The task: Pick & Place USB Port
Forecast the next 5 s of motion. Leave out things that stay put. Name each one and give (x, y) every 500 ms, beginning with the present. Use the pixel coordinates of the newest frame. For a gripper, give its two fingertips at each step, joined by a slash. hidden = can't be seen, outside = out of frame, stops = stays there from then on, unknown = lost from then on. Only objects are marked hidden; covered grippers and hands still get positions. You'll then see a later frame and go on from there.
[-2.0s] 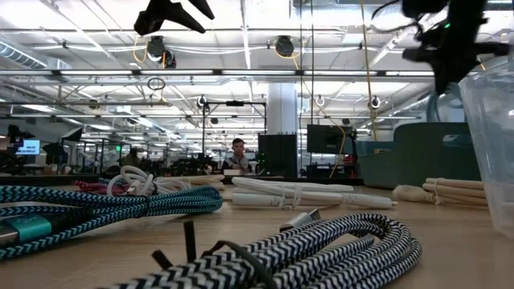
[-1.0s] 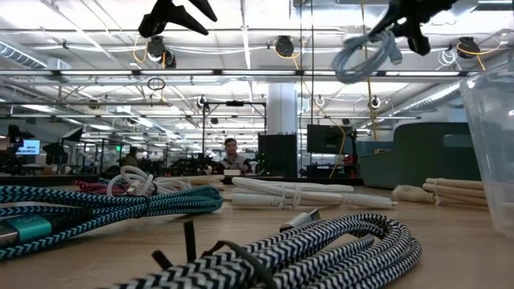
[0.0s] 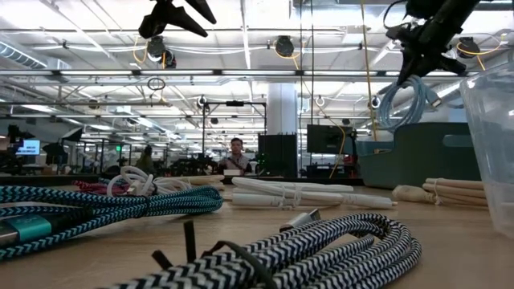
light blue coiled cable: (406, 104) (410, 130) (405, 143) (406, 154) (404, 151) (396, 146) (394, 147) (398, 154) hidden hidden hidden
robot's left gripper: (208, 35)/(216, 23) (207, 34)/(215, 21) (205, 36)/(213, 24) (204, 36)/(213, 24) (204, 35)/(213, 23) (204, 35)/(213, 23) (204, 35)/(213, 23) (204, 33)/(212, 20) (204, 32)/(212, 20) (203, 29)/(211, 16) (203, 27)/(211, 14)
robot's right gripper: (404, 83)/(407, 84) (406, 110)/(409, 112) (401, 125)/(404, 127) (407, 134)/(411, 136) (405, 122)/(408, 123) (397, 113)/(400, 114) (391, 128)/(394, 129) (399, 136)/(410, 139) (402, 138)/(415, 141) (397, 136)/(420, 143) (406, 142)/(433, 148)

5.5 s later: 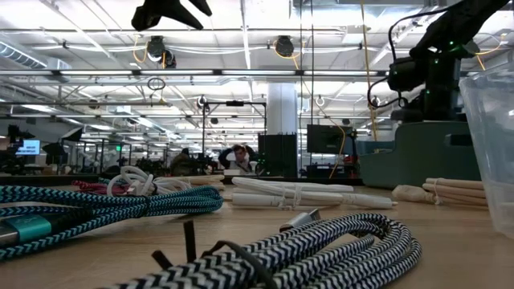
robot's left gripper: (203, 28)/(211, 15) (204, 28)/(212, 15) (206, 24)/(214, 11) (218, 9)/outside outside outside outside outside (182, 46)/(193, 36) (139, 79)/(153, 73) (125, 135)/(139, 135)
robot's right gripper: (422, 151)/(456, 153) (401, 142)/(431, 152) (338, 76)/(348, 100) outside outside outside outside outside outside outside/(331, 2) outside/(332, 5)

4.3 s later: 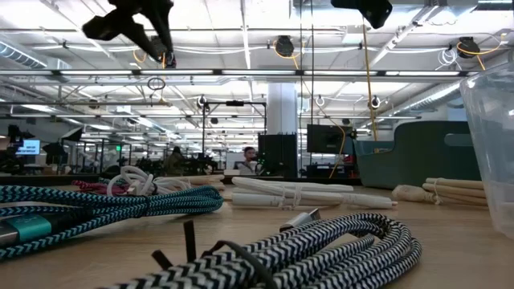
dark teal bundled cable: (106, 181) (106, 181) (106, 181) (106, 181) (106, 181) (106, 181) (106, 181) (105, 178) (119, 147) (171, 67) (229, 11)
robot's left gripper: (159, 62)/(171, 54) (130, 108)/(143, 105) (115, 145)/(130, 148) (105, 171)/(122, 171) (109, 167)/(125, 167) (98, 190)/(115, 189) (98, 190)/(115, 189) (109, 189)/(111, 189) (118, 162)/(120, 161) (181, 68)/(182, 67) (230, 12)/(230, 11)
robot's right gripper: outside/(332, 0) outside/(331, 4) outside/(333, 7) outside/(335, 11) outside/(334, 12) outside/(334, 12) outside/(332, 9) outside/(330, 5) outside/(330, 2) outside/(307, 0) outside

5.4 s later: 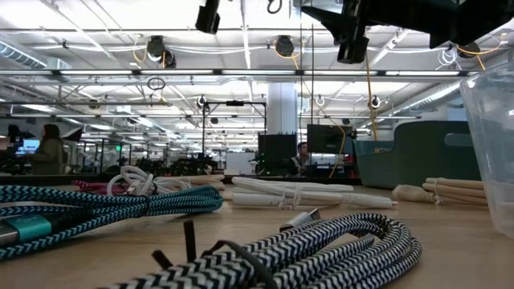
dark teal bundled cable: (275, 2) (297, 2) (298, 1) (299, 0) hidden (313, 1) (312, 1) hidden hidden hidden hidden
robot's right gripper: outside/(303, 3) outside outside outside outside outside outside outside outside outside outside

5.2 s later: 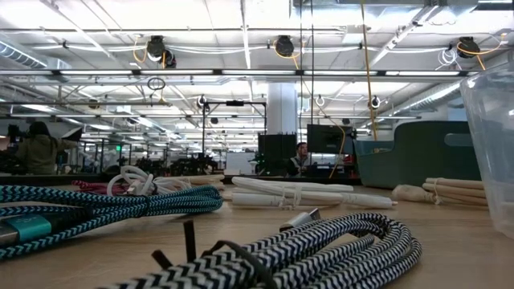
robot's left gripper: outside outside outside outside outside outside outside (213, 23)/(231, 3) (180, 82)/(198, 75) (119, 140)/(139, 137) (95, 175)/(119, 170)

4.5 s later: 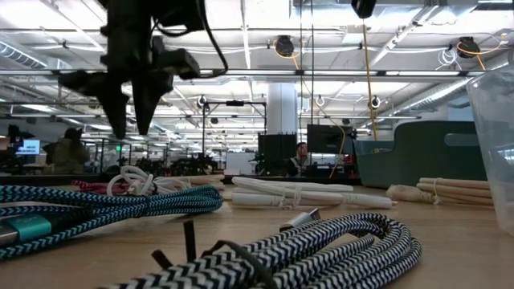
pink braided cable: (109, 189) (109, 189) (107, 189) (105, 189) (109, 188) (128, 167) hidden hidden hidden hidden hidden
robot's left gripper: (119, 140)/(139, 137) (95, 175)/(119, 170) (80, 204)/(103, 203) (81, 209)/(105, 208) (91, 208)/(100, 208) (126, 181)/(128, 181) (229, 20)/(229, 19) outside outside outside outside

